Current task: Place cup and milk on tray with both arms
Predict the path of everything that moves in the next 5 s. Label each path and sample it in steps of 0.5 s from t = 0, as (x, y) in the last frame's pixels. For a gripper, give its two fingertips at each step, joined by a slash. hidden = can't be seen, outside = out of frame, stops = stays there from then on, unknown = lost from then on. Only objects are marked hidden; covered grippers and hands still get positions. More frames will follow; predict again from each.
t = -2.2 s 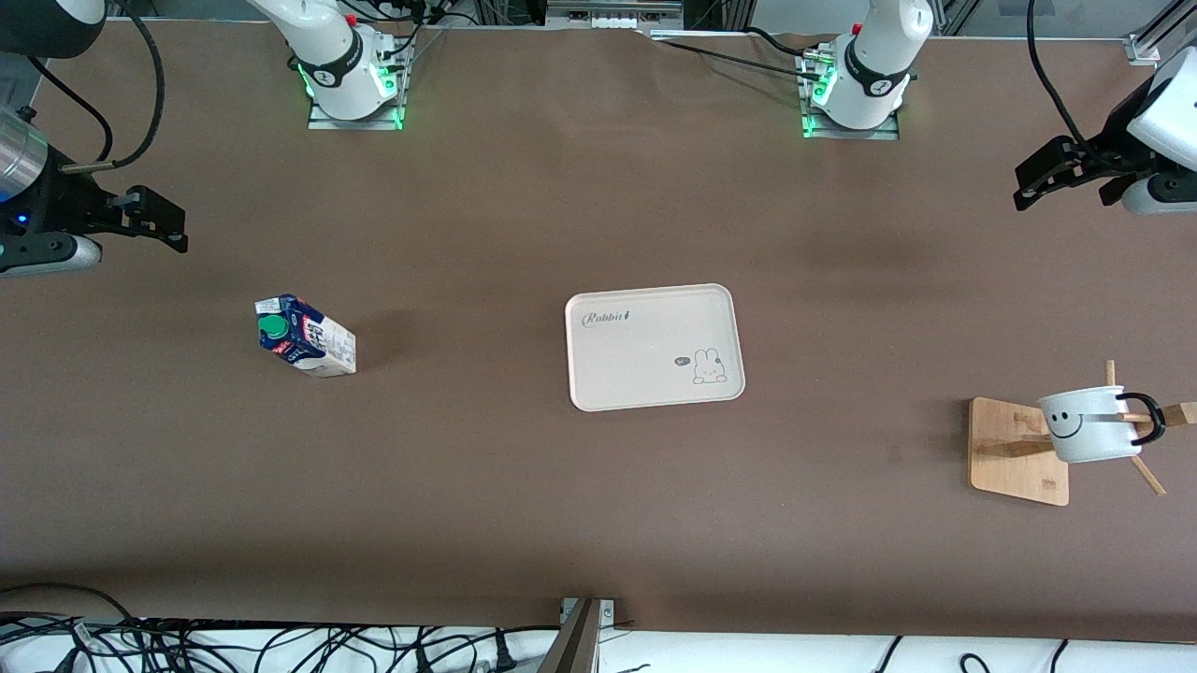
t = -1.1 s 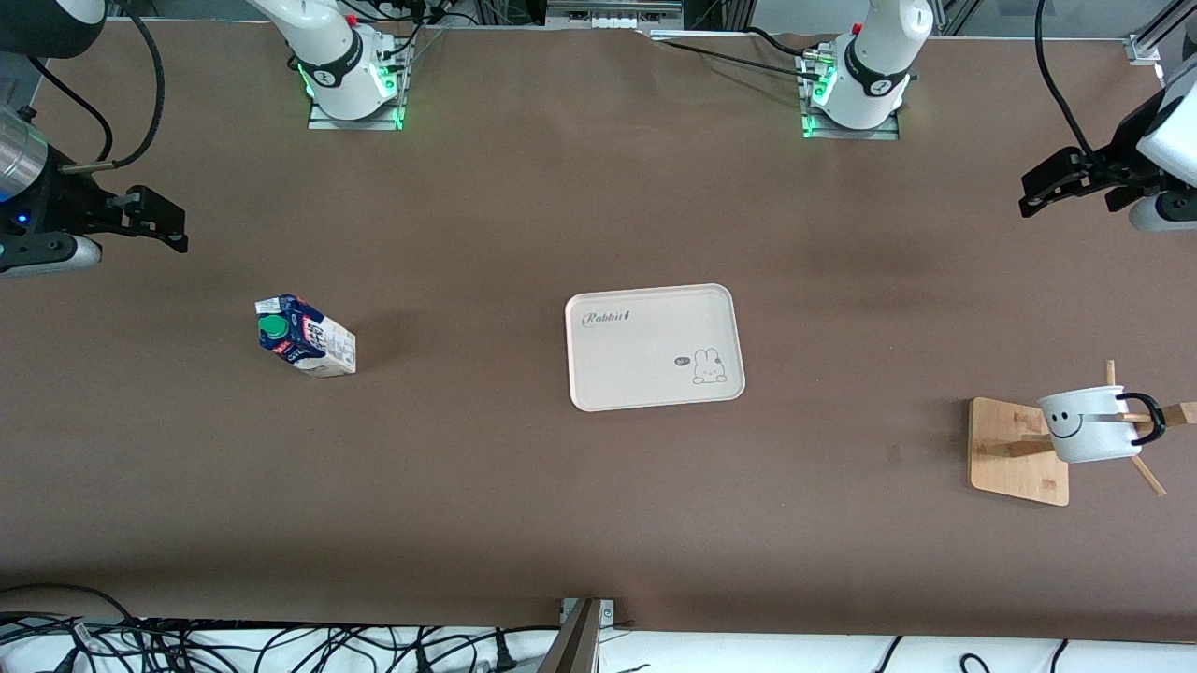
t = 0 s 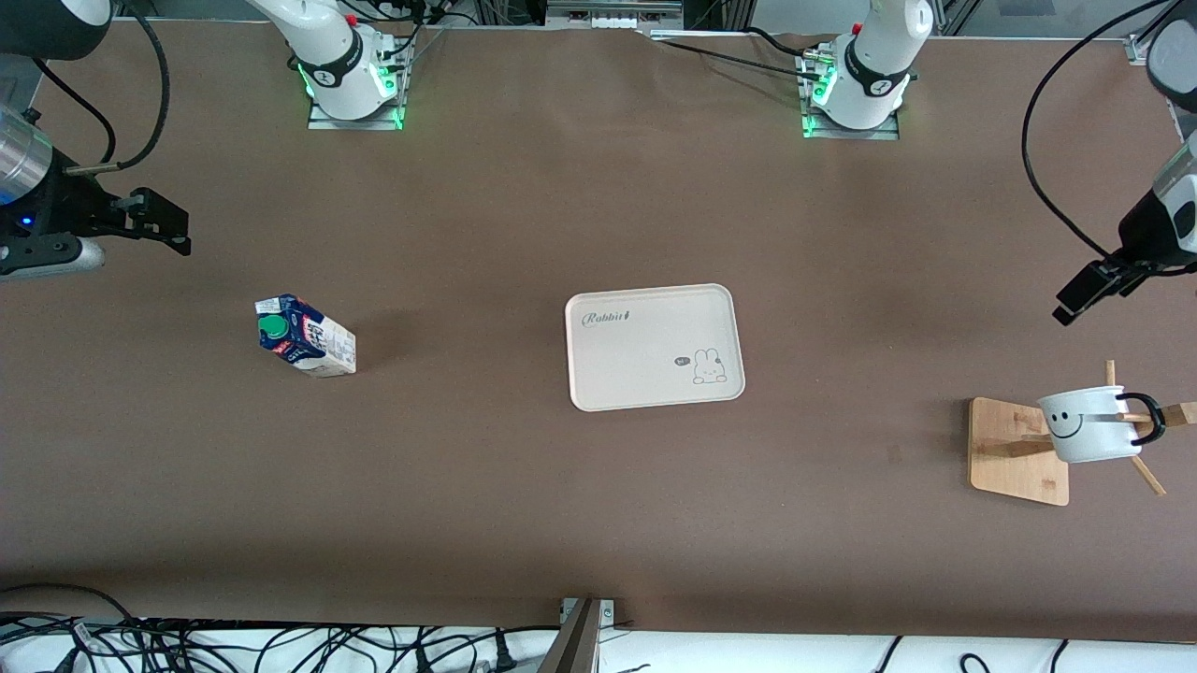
blue and white milk carton: (307, 336) (307, 336) (307, 336) (307, 336) (313, 337) (326, 339) (339, 340) (383, 338) (397, 337) (409, 336) (421, 335)
white smiley cup: (1094, 424) (1094, 424) (1095, 424) (1094, 426) (1052, 411) (966, 374) (879, 336) hidden hidden hidden (705, 322)
robot's left gripper: (1062, 320)/(1116, 294) (1049, 366)/(1090, 343) (1053, 402)/(1076, 382) (1064, 413)/(1067, 411) (1043, 420)/(1046, 418) (951, 366)/(955, 364) (853, 310)/(858, 309) (727, 308)/(732, 306) (686, 306)/(690, 305) (668, 322)/(672, 320) (681, 333)/(711, 319)
robot's right gripper: (106, 258)/(185, 249) (179, 278)/(249, 265) (218, 322)/(279, 312) (236, 325)/(294, 317) (261, 320)/(290, 316) (266, 320)/(288, 317) (303, 315)/(325, 312) (351, 310)/(374, 308) (372, 311)/(395, 309) (377, 309)/(400, 308) (383, 307)/(405, 307)

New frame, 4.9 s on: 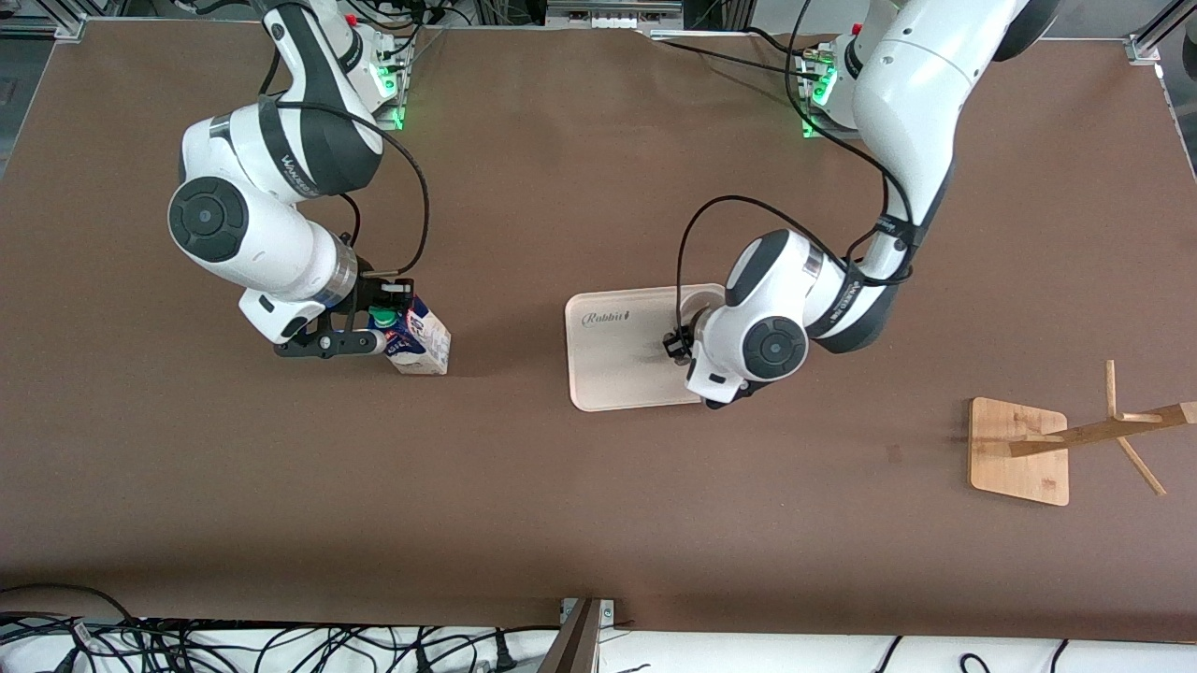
blue and white milk carton: (412, 336) (472, 327) (567, 319) (598, 320) stops
robot's left gripper: (677, 330)/(702, 319) (743, 342)/(797, 318) (840, 332)/(904, 315) (908, 281)/(984, 276) (999, 258)/(1079, 260) (984, 269)/(1058, 270) (987, 264)/(1061, 265) (980, 268)/(1054, 270) (980, 280)/(1053, 281) (978, 292)/(1051, 294) (983, 293)/(1057, 294)
robot's right gripper: (380, 308)/(402, 307) (427, 297)/(450, 297) (551, 272)/(574, 272) (582, 284)/(605, 284) (585, 294)/(607, 294) (570, 297)/(617, 295) (560, 304)/(618, 302) (429, 304)/(494, 310) (282, 265)/(353, 269) (191, 233)/(261, 234) (160, 219)/(232, 217)

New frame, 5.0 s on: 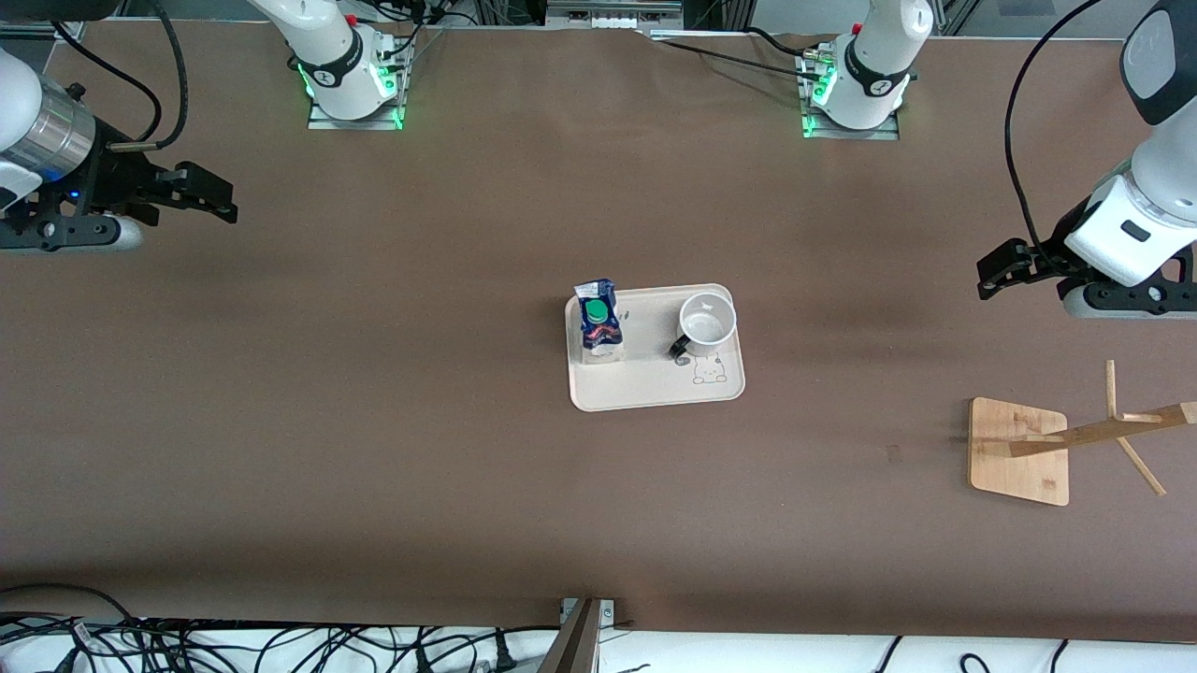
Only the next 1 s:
robot's right gripper: (160, 219)/(232, 217) (150, 224)/(224, 222) (130, 225)/(208, 224)

